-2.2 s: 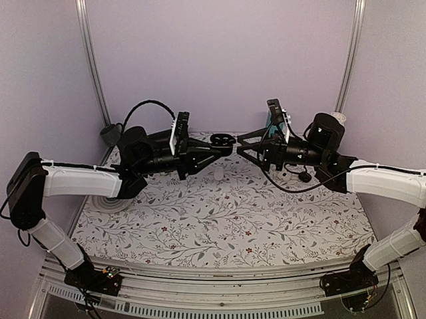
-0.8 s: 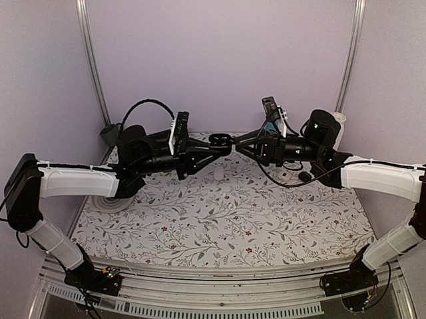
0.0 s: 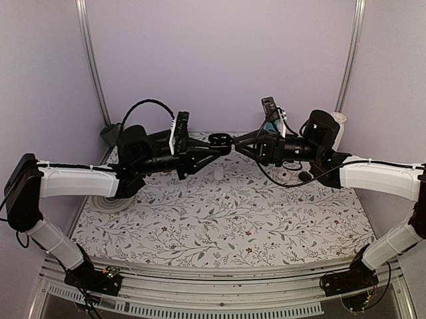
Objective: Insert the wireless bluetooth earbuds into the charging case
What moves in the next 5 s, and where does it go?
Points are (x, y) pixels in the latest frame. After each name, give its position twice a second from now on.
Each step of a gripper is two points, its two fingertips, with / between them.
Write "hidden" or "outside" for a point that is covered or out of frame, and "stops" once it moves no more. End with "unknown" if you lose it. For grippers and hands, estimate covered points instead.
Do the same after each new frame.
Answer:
black earbud charging case: (220, 144) (220, 145) (221, 147) (222, 149) (223, 151) (224, 153) stops
robot's left gripper: (218, 149)/(219, 153) (218, 150)/(219, 154) (219, 152)/(220, 156) (221, 156)/(221, 160) (221, 156)/(222, 160) (222, 157)/(223, 161) (223, 158)/(224, 162) stops
robot's right gripper: (235, 148)/(233, 144) (232, 155)/(229, 150) (230, 157)/(228, 152) (227, 151)/(225, 147) (223, 147)/(221, 144) (219, 147)/(218, 144) (233, 146)/(233, 143) (238, 157)/(239, 156) (238, 158)/(238, 157) (236, 153)/(236, 152) (238, 147)/(240, 144)

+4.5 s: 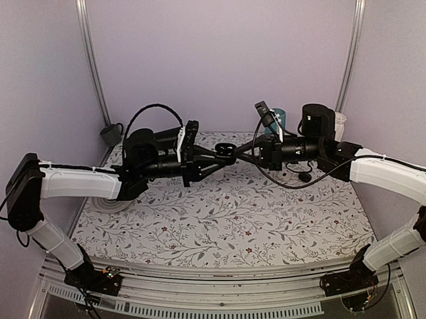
robot's right gripper: (236, 153)/(236, 152) (238, 147)/(240, 144) (241, 153)/(244, 146) (237, 161)/(241, 154) (235, 160)/(237, 157) (235, 155)/(235, 154) (232, 154)/(235, 151) (239, 140)/(244, 137) (228, 148)/(232, 146) (225, 144)/(227, 141) (235, 141)/(238, 137)

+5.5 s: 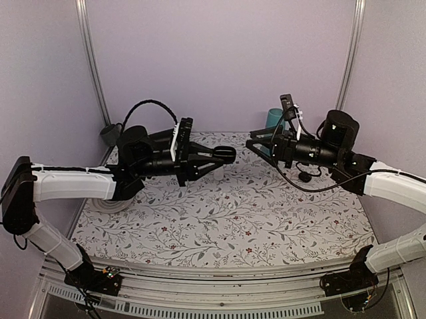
black earbud charging case: (224, 155) (224, 155) (227, 156) (228, 156) (228, 155) (228, 154) (232, 149) (247, 146) (258, 161) (260, 172) (262, 176)
robot's left gripper: (221, 156)/(222, 161) (222, 156)/(222, 161) (224, 157)/(223, 162) (226, 158)/(226, 162) (227, 157)/(226, 160) (226, 156)/(226, 159) (223, 147)/(224, 161) (210, 147)/(217, 159) (209, 144)/(216, 154) (203, 136)/(210, 147) (200, 138)/(208, 151)
robot's right gripper: (247, 143)/(251, 135) (249, 155)/(249, 143) (241, 160)/(241, 151) (235, 156)/(235, 149) (233, 156)/(233, 150) (231, 155)/(231, 152) (232, 151)/(232, 149) (251, 143)/(253, 143) (260, 162)/(263, 164) (262, 172)/(265, 174) (262, 169)/(271, 176)

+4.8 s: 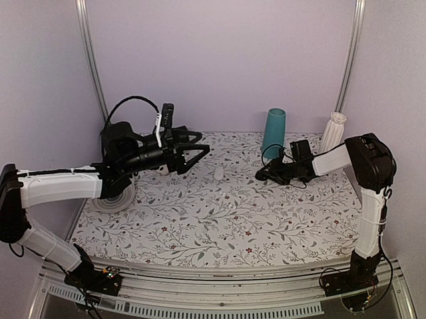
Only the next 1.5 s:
robot's right gripper: (262, 170)/(268, 175) (263, 161)/(277, 172) (280, 136)/(295, 146) (281, 124)/(297, 128)

